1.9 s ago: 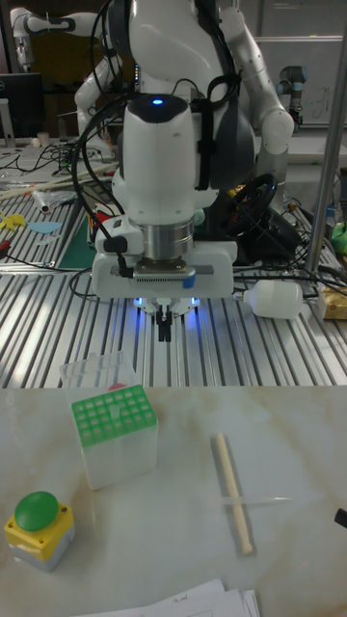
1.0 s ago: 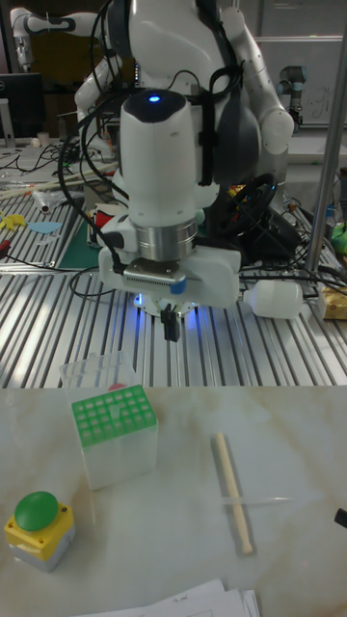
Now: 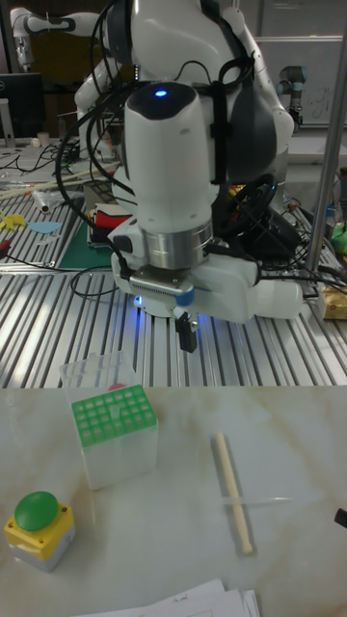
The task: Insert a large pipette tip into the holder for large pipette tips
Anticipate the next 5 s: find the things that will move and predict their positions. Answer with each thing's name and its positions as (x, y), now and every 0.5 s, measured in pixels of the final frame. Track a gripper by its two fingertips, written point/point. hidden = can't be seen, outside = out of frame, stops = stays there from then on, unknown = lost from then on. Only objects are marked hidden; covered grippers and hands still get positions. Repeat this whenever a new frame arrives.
robot gripper: (185, 348)/(191, 351) (186, 349)/(192, 352) (186, 350)/(192, 353) (190, 356)/(195, 359) (198, 369)/(203, 372) (205, 383)/(210, 386) (209, 406)/(213, 410) (212, 430)/(216, 434) (214, 452)/(218, 456) (212, 468)/(216, 472) (212, 472)/(217, 483)

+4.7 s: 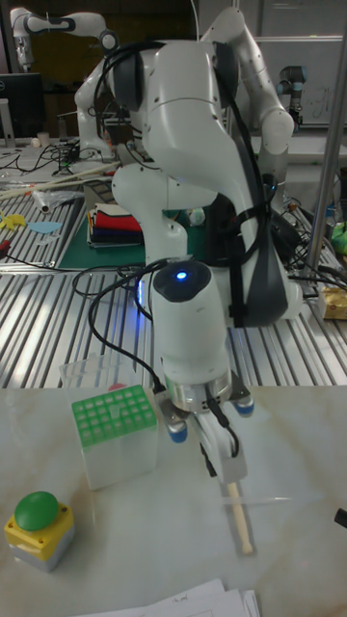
robot gripper: (212, 471)/(215, 475) (212, 473)/(218, 488) (212, 474)/(221, 501) (211, 474)/(221, 505) (210, 473)/(221, 509) (209, 472)/(220, 513) (207, 471)/(220, 517) (206, 470)/(220, 520) stops

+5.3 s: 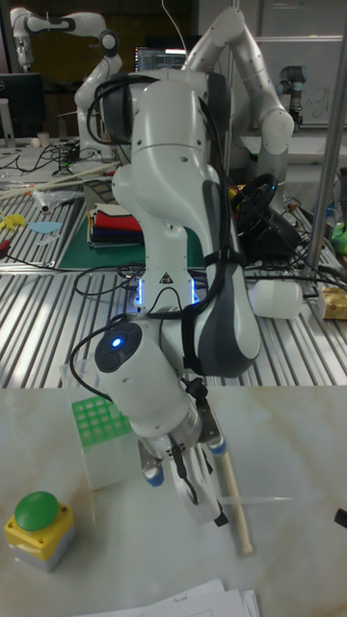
large clear pipette tip: (257, 500) (257, 500) (257, 500) (257, 500) (257, 499) (257, 499) (257, 498) (257, 498) (258, 494) (259, 482) (254, 464)
robot gripper: (208, 472)/(222, 523) (208, 474)/(221, 525) (208, 476)/(220, 522) (209, 479)/(220, 519) (210, 482)/(219, 516) (211, 484)/(218, 513) (211, 487)/(218, 510) (212, 490)/(217, 507) (214, 488)/(218, 501) (216, 474)/(220, 488) (213, 454)/(217, 467)

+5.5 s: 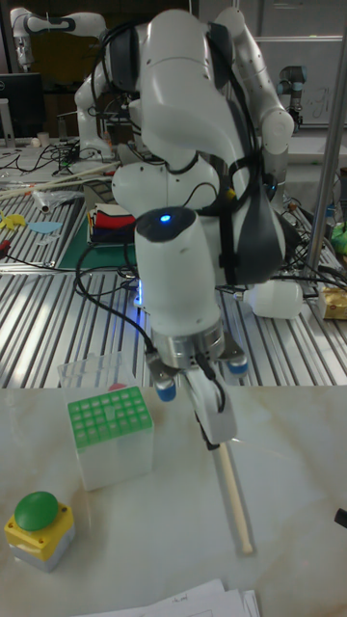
large clear pipette tip: (249, 445) (241, 432) (233, 419) (224, 406) (219, 400) (215, 396) (213, 394) (212, 391) (212, 390) (212, 389) (210, 385)
robot gripper: (209, 435)/(214, 447) (201, 422)/(206, 434) (192, 409)/(198, 420) (183, 396)/(189, 406) (177, 390)/(183, 400) (173, 386)/(179, 396) (172, 384)/(178, 393) (171, 382)/(177, 391) (170, 381)/(177, 390) (171, 381)/(178, 390) (168, 375)/(175, 384)

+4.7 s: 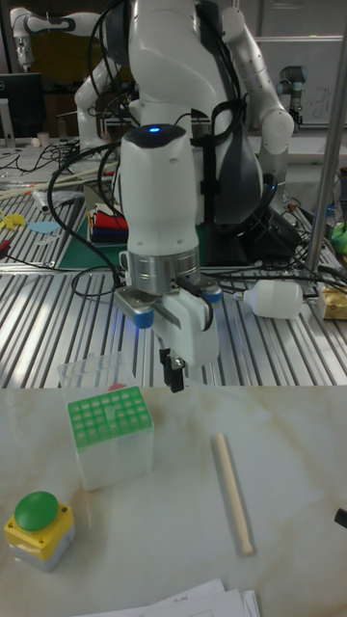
large clear pipette tip: (213, 389) (208, 382) (204, 374) (200, 367) (175, 356) (159, 351) (142, 349) (126, 347) (115, 350) (103, 355) (97, 358)
robot gripper: (171, 381)/(178, 390) (167, 371)/(173, 380) (162, 361)/(168, 370) (158, 351)/(163, 359) (135, 337)/(139, 346) (119, 330)/(123, 338) (103, 326)/(107, 335) (88, 322)/(91, 331) (78, 324)/(81, 332) (67, 327)/(70, 335) (62, 330)/(65, 339)

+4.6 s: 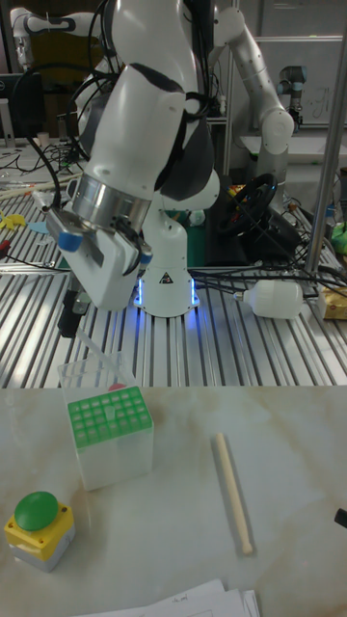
large clear pipette tip: (100, 356) (96, 359) (92, 362) (91, 366) (92, 372) (95, 377) (99, 381) (98, 380) stops
robot gripper: (65, 328)/(67, 336) (61, 331)/(64, 340) (58, 334)/(61, 343) (57, 337)/(60, 346) (59, 342)/(62, 351) (62, 346)/(66, 354) (65, 349)/(69, 358) (64, 348)/(68, 357) stops

